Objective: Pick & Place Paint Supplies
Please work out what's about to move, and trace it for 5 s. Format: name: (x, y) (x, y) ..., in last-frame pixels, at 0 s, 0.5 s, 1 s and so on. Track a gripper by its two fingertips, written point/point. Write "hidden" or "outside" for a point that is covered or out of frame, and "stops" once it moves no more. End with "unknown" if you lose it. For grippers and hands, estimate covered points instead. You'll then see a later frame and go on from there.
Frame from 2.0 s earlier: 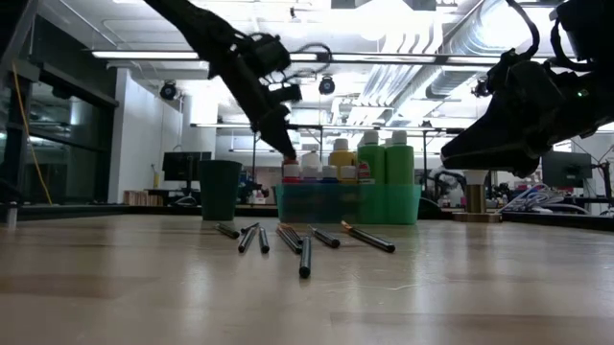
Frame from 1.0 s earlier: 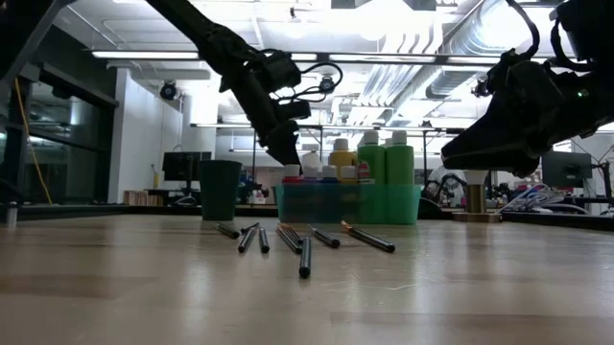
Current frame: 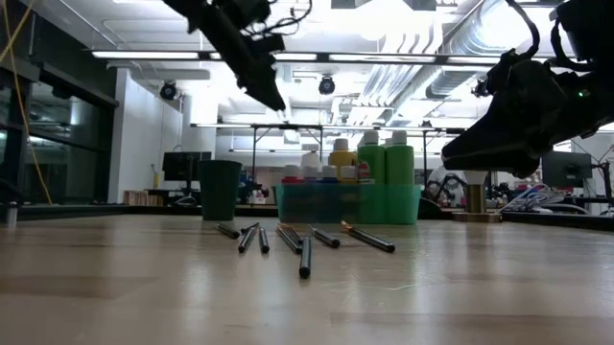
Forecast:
long brush with copper ferrule: (366, 236) (366, 236) (366, 236) (366, 236) (366, 236) (366, 236) (366, 236) (364, 236) (403, 230) (422, 215) (345, 152)
robot's left gripper: (277, 109)/(283, 109) (253, 85)/(258, 77) (239, 77)/(241, 69) (233, 60)/(233, 50) (231, 61)/(230, 54) (231, 61)/(230, 54) stops
robot's right gripper: (443, 154)/(445, 166) (427, 139)/(426, 154) (369, 91)/(379, 111) (334, 119)/(351, 133) (334, 159)/(356, 168) (338, 174)/(361, 179) (332, 222)/(357, 225) (337, 235)/(354, 236) (347, 237)/(347, 237) (336, 209)/(336, 210) (283, 118)/(284, 118)

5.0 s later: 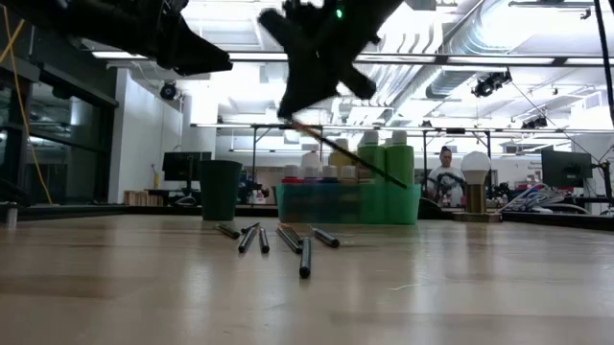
long brush with copper ferrule: (345, 152) (285, 44) (267, 56) (258, 70) (250, 79) (241, 98) (228, 111) (219, 128) (218, 141) (219, 153) (220, 164)
robot's left gripper: (232, 66)/(230, 58) (242, 55)/(236, 45) (254, 37)/(247, 24) (252, 26)/(246, 17) (249, 28)/(249, 27) (250, 60)/(250, 60) (238, 75)/(238, 75) (230, 88)/(230, 88) (229, 105)/(230, 105) (228, 106)/(236, 104) (229, 79)/(233, 74)
robot's right gripper: (283, 118)/(284, 118) outside (237, 1)/(237, 1) (228, 3)/(228, 4) (229, 6)/(230, 7) (267, 3)/(285, 22) (266, 5)/(286, 26) (270, 11)/(290, 30) (271, 13)/(291, 32) (277, 24)/(298, 44) (291, 70)/(315, 91)

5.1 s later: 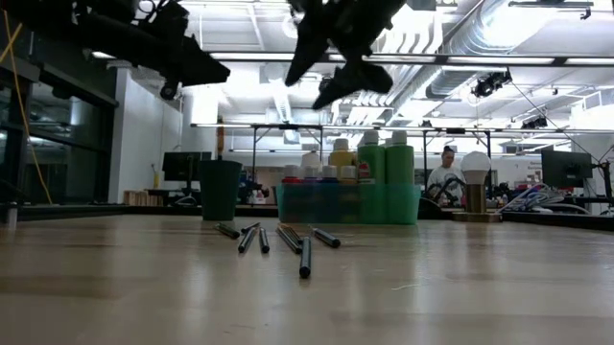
short black brush: (323, 236) (323, 236) (323, 236) (323, 236) (323, 236) (333, 235) (358, 235) (343, 188) (313, 85) (253, 32) (248, 41)
robot's left gripper: (227, 78)/(230, 72) (225, 78)/(228, 72) (225, 80)/(228, 75) (225, 81)/(227, 76) (224, 81)/(227, 76) (224, 81)/(227, 76) (224, 81)/(227, 76) (225, 81)/(227, 76) (229, 72)/(228, 65) (240, 47)/(231, 36) (242, 29)/(231, 17)
robot's right gripper: (288, 85)/(313, 106) (271, 136)/(302, 152) (296, 184)/(330, 188) (300, 215)/(336, 214) (309, 233)/(336, 231) (311, 237)/(325, 236) (312, 237)/(312, 236) (300, 181)/(300, 181) (288, 64)/(288, 64) outside (229, 5)/(229, 5)

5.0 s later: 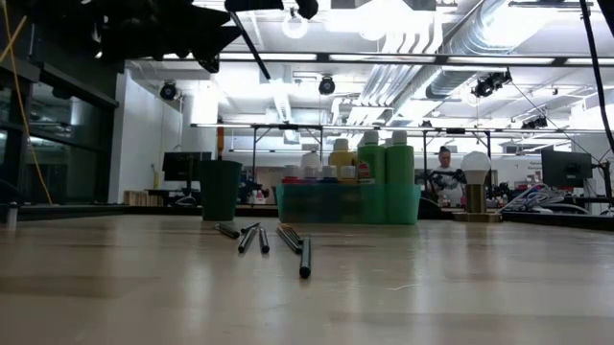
long brush with copper ferrule: (220, 167) (220, 167) (220, 167) (220, 167) (220, 167) (220, 167) (220, 167) (225, 169) (234, 171) stops
short black brush: (248, 41) (247, 40) (246, 39) (248, 66) (233, 106) (228, 127) (224, 140) hidden hidden hidden hidden
robot's left gripper: (242, 29)/(231, 17) (246, 13)/(235, 0) (243, 15)/(242, 13) (250, 47)/(250, 46) (238, 91)/(238, 91) (235, 113)/(235, 113) (228, 127)/(229, 127) (226, 126)/(232, 124) (223, 100)/(229, 97) (221, 79)/(225, 76) (221, 80)/(225, 78)
robot's right gripper: (229, 5)/(229, 5) outside outside (249, 1)/(266, 10) (271, 6)/(294, 14) (271, 4)/(294, 13) (270, 4)/(294, 13) (271, 6)/(295, 15) (267, 17)/(291, 30) (277, 110)/(306, 117) (284, 206)/(314, 207)

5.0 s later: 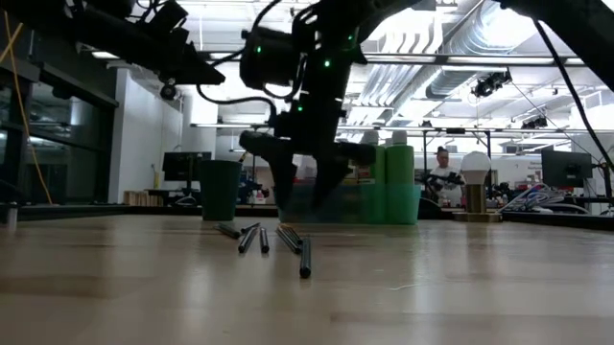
fan brush with orange bristles: (292, 234) (292, 234) (292, 234) (292, 234) (307, 208) (327, 175) (346, 143) (348, 97) (339, 71) (334, 78) (318, 80)
black brush with silver ferrule: (306, 256) (306, 256) (306, 256) (306, 256) (326, 257) (352, 259) (377, 260) (382, 261) stops
robot's left gripper: (221, 80)/(225, 78) (221, 81)/(225, 78) (220, 82)/(224, 80) (220, 83)/(224, 81) (220, 84)/(224, 82) (220, 84)/(224, 82) (220, 83)/(224, 82) (220, 81)/(223, 79) (233, 63)/(231, 56) (260, 80)/(258, 74) (264, 59)/(258, 50)
robot's right gripper: (284, 206)/(314, 207) (270, 220)/(301, 221) (274, 231)/(304, 229) (284, 233)/(297, 233) (291, 234)/(292, 234) (296, 192)/(296, 192) (303, 129)/(303, 129) (316, 80)/(316, 80) (293, 31)/(293, 31) (304, 61)/(305, 61) (305, 29)/(305, 29)

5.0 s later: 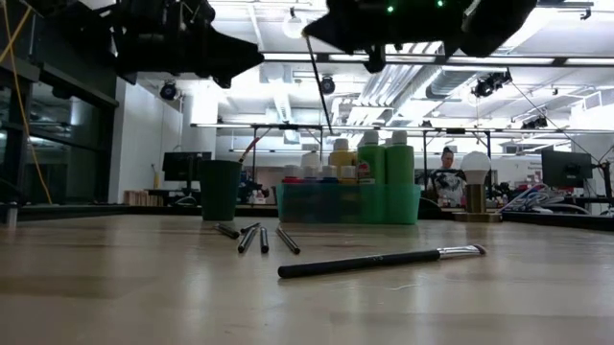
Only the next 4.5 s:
fan brush with orange bristles: (318, 80) (313, 64) (317, 63) (313, 70) (314, 78) (296, 91) (268, 109) (248, 107) (230, 135) (231, 152)
robot's left gripper: (264, 59)/(258, 50) (291, 47)/(285, 36) (315, 60)/(312, 50) (315, 65)/(313, 58) (313, 58)/(313, 57) (312, 78)/(312, 78) (273, 97)/(273, 97) (253, 96)/(253, 96) (237, 120)/(237, 120) (237, 127)/(239, 127)
robot's right gripper: (305, 29)/(305, 29) (304, 9)/(304, 9) (302, 9)/(302, 9) (302, 13)/(302, 13) (301, 23)/(301, 23) (322, 23)/(330, 31) (325, 36)/(340, 51) (327, 48)/(342, 62) (327, 49)/(342, 63) (328, 53)/(343, 67)

